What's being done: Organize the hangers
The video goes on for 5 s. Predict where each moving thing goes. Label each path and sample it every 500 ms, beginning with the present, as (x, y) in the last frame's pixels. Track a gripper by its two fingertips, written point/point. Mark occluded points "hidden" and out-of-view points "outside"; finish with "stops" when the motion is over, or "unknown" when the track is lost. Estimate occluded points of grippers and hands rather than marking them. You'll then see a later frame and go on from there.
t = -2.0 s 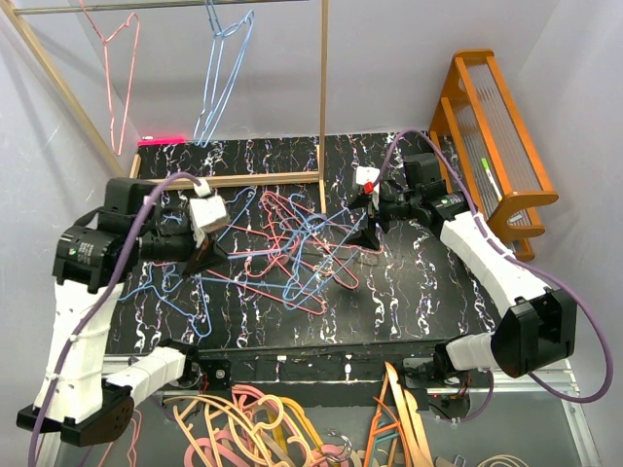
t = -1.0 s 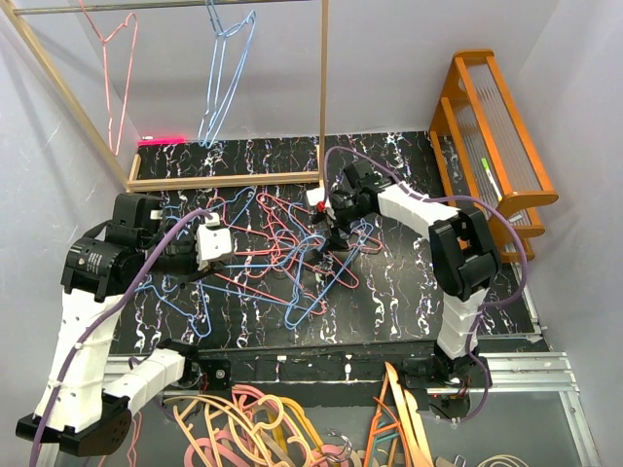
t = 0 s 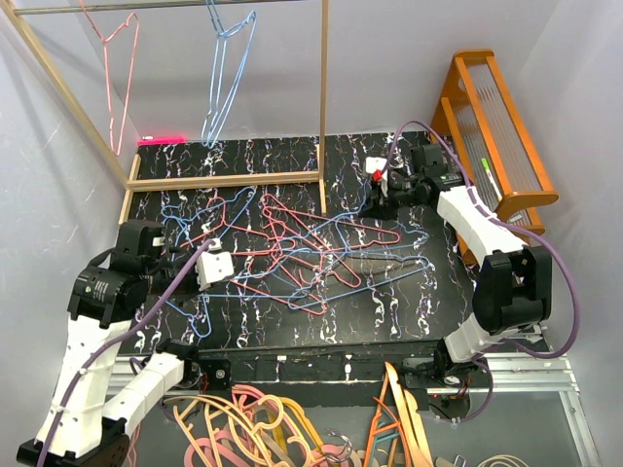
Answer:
blue wire hanger: (255, 277) (253, 255) (254, 230) (266, 213) (275, 213) (285, 215) (295, 216) (302, 221) (302, 226) (301, 220) (301, 213)
blue wire hanger: (355, 239) (353, 250) (350, 258) stops
robot's left gripper: (220, 281)/(220, 282) (220, 264)/(221, 266) (222, 239)/(223, 241) (231, 229)/(231, 230) (228, 218)/(228, 219) (223, 242)/(228, 256) (223, 261)/(230, 279) (226, 257)/(234, 274) (228, 245)/(232, 261) (230, 254)/(232, 271) (233, 256)/(233, 258)
robot's right gripper: (356, 215)/(357, 212) (352, 225)/(353, 192) (316, 260)/(305, 230) (291, 226)/(289, 197) (281, 209)/(281, 206) (299, 206)/(299, 204) (305, 214)/(304, 212) (308, 211)/(308, 209) (312, 218)/(312, 217) (310, 212)/(310, 210) (308, 204)/(308, 202)

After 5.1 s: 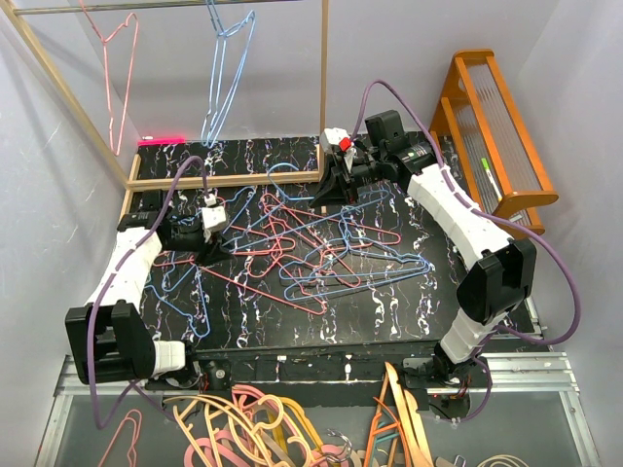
blue wire hanger: (302, 212) (301, 209) (278, 243) (220, 227) (183, 208) (145, 155) (123, 94) (139, 73) (176, 73) (207, 68) (228, 55)
blue wire hanger: (350, 258) (350, 258) (350, 258) (331, 243) stops
blue wire hanger: (224, 71) (220, 70) (223, 71) (220, 70) (220, 70) (222, 71) (223, 71) (223, 71) (224, 71) (227, 67) (234, 55)
blue wire hanger: (228, 71) (224, 70) (227, 71) (224, 70) (224, 70) (226, 71) (227, 71) (227, 71) (228, 71) (231, 67) (238, 55)
robot's left gripper: (232, 247)/(234, 256) (234, 246)/(235, 247) (205, 268)/(205, 269) (179, 269)/(180, 269) (148, 247)/(150, 247) (120, 182)/(121, 183) (84, 129)/(86, 129) (97, 85)/(99, 85) (120, 85)/(122, 85) (183, 111)/(184, 111) (141, 152)/(179, 156)
robot's right gripper: (308, 204)/(308, 202) (307, 203)/(306, 200) (308, 190)/(314, 157) (317, 138)/(336, 107) (316, 140)/(335, 110) (319, 143)/(338, 113) (319, 143)/(338, 113) (320, 149)/(339, 120) (324, 153)/(343, 123) (324, 154)/(344, 123) (342, 174)/(353, 159)

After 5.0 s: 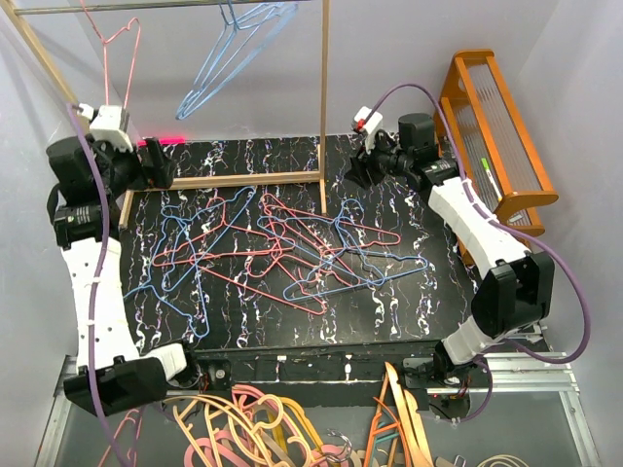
blue wire hanger: (230, 54) (253, 76) (241, 63) (252, 68) (245, 72) stops
blue wire hanger: (331, 243) (331, 243) (331, 243) (332, 243) (335, 242) (337, 227) (334, 223) (333, 221) (320, 212) (275, 184) (205, 170)
blue wire hanger: (235, 54) (258, 76) (245, 63) (256, 68) (248, 72) stops
blue wire hanger: (238, 54) (264, 76) (250, 63) (260, 68) (251, 72) stops
robot's left gripper: (139, 158)/(177, 161) (157, 213)/(192, 218) (162, 219)/(197, 226) (164, 221)/(198, 228) (189, 226)/(213, 232) (233, 219)/(246, 230) (256, 203)/(264, 223) (269, 218)/(268, 228) (270, 235)/(270, 236) (229, 222)/(230, 223) (183, 256)/(184, 256)
robot's right gripper: (344, 175)/(353, 163) (356, 225)/(365, 213) (349, 239)/(356, 228) (348, 237)/(353, 229) (349, 231)/(350, 229) (349, 206)/(349, 204) (342, 207)/(343, 206) (342, 204)/(342, 203) (339, 199)/(341, 196) (325, 181)/(343, 152) (313, 143)/(335, 116)

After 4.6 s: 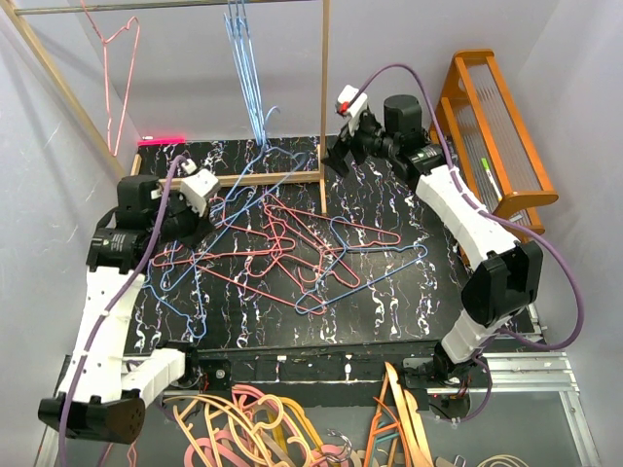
blue wire hanger: (244, 72) (242, 69) (237, 67) (236, 65) (235, 64) (246, 66) (244, 65) (242, 64) (237, 59) (233, 56) (232, 59)
blue wire hanger: (255, 173) (187, 169) (148, 143) (152, 91) (157, 84) (162, 88) (173, 75) (184, 61) (207, 57) (228, 56) (227, 58)
blue wire hanger: (247, 72) (246, 69) (241, 67) (240, 65) (240, 64) (251, 66) (248, 65) (245, 64) (240, 59) stops
blue wire hanger: (250, 72) (249, 69) (244, 66) (243, 64) (244, 64) (255, 66) (252, 65) (249, 64) (244, 59) stops
pink wire hanger: (117, 71) (117, 71) (120, 71) (123, 64) (120, 59) stops
robot's left gripper: (214, 226)/(215, 226) (170, 249)/(172, 250) (137, 202)/(139, 203) (133, 134)/(134, 135) (138, 126)/(139, 126) (134, 136)/(136, 136) (129, 99)/(131, 100) (159, 98)/(160, 99) (180, 108)/(220, 126) (201, 223)/(229, 244) (222, 230)/(244, 247)
robot's right gripper: (321, 160)/(341, 131) (312, 145)/(333, 118) (314, 157)/(334, 131) (317, 158)/(338, 131) (318, 156)/(339, 129) (320, 154)/(342, 128) (321, 154)/(344, 127) (321, 153)/(345, 127) (324, 157)/(347, 130) (347, 231)/(344, 203) (366, 255)/(361, 245)

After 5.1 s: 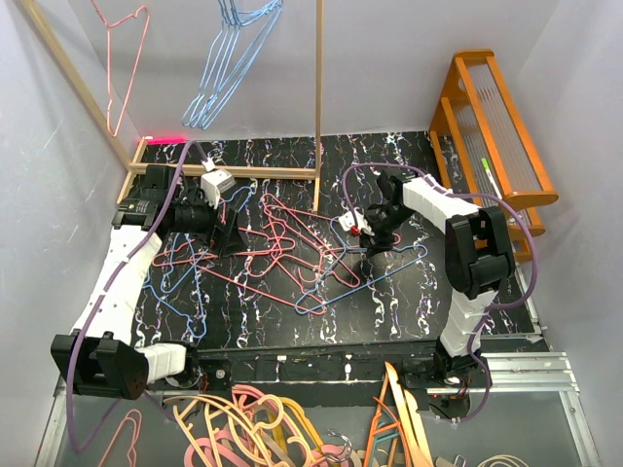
blue wire hanger: (229, 58) (245, 62) (240, 63) (249, 61) (240, 64) (240, 64) (249, 63) (243, 64) stops
blue wire hanger: (225, 57) (243, 62) (237, 63) (247, 61) (237, 64) (237, 64) (246, 63) (240, 64) stops
blue wire hanger: (354, 267) (354, 267) (354, 267) (357, 264) (352, 251) (347, 245) (346, 243) (346, 243) (347, 239) (338, 240) (289, 242)
blue wire hanger: (233, 58) (247, 62) (242, 63) (252, 61) (243, 64) (243, 64) (251, 63) (245, 64) stops
blue wire hanger: (237, 58) (250, 62) (245, 63) (255, 61) (246, 64) (246, 64) (254, 63) (248, 64) stops
pink wire hanger: (330, 234) (330, 234) (330, 234) (327, 237) (327, 230) (326, 226) (326, 225) (326, 225) (322, 229) (318, 228) (317, 231)
robot's left gripper: (226, 230)/(247, 247) (229, 232)/(250, 249) (228, 232)/(249, 250) (238, 241)/(256, 258) (278, 241)/(289, 258) (274, 276)/(280, 298) (281, 246)/(291, 273) (290, 253)/(294, 280) (291, 271)/(291, 272) (277, 255)/(278, 255) (256, 227)/(257, 229)
robot's right gripper: (365, 258)/(360, 249) (357, 253)/(353, 244) (353, 255)/(350, 248) (350, 249)/(349, 247) (346, 237)/(346, 235) (345, 229)/(345, 227) (344, 225)/(344, 223) (345, 225)/(344, 223) (344, 225)/(344, 223) (346, 231)/(347, 205) (339, 201)/(345, 170)

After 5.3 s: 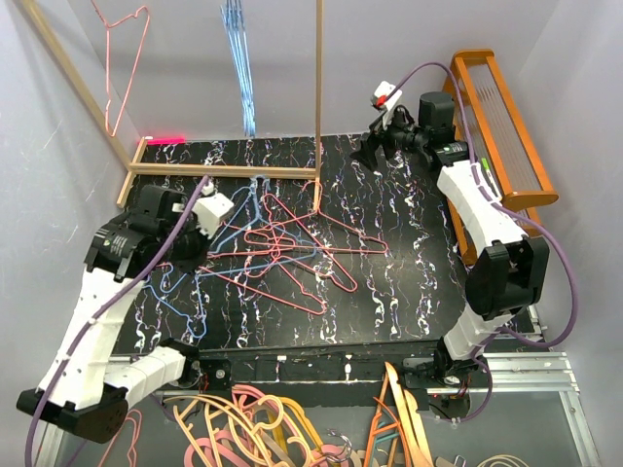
blue wire hanger: (239, 64) (248, 62) (242, 63) (249, 60) (250, 58) (247, 54) (242, 55) (248, 62) (250, 63) (250, 63) (258, 60)
blue wire hanger: (237, 64) (245, 62) (240, 63) (245, 60) (247, 57) (242, 54) (237, 55) (245, 61) (247, 63) (247, 63) (255, 60)
blue wire hanger: (255, 243) (181, 148) (166, 59) (183, 77) (207, 124) (221, 159) (219, 169) (216, 166) stops
blue wire hanger: (241, 64) (250, 62) (244, 63) (251, 60) (254, 58) (251, 54) (245, 55) (250, 62) (252, 63) (253, 63) (260, 60)
blue wire hanger: (244, 64) (253, 62) (247, 63) (254, 60) (257, 58) (255, 54) (248, 55) (253, 62) (256, 63) (256, 63) (263, 60)
robot's left gripper: (205, 258)/(206, 259) (137, 195)/(139, 196) (120, 128)/(122, 129) (131, 97)/(133, 98) (171, 103)/(173, 104) (173, 124)/(174, 125) (151, 162)/(162, 168) (185, 230)/(213, 237) (181, 233)/(210, 237) stops
robot's right gripper: (348, 154)/(368, 128) (344, 132)/(366, 107) (343, 134)/(365, 110) (342, 138)/(364, 114) (342, 139)/(365, 115) (345, 171)/(363, 145) (341, 202)/(351, 173) (245, 189)/(256, 165) (244, 179)/(259, 156) (243, 178)/(250, 155) (247, 181)/(252, 164)

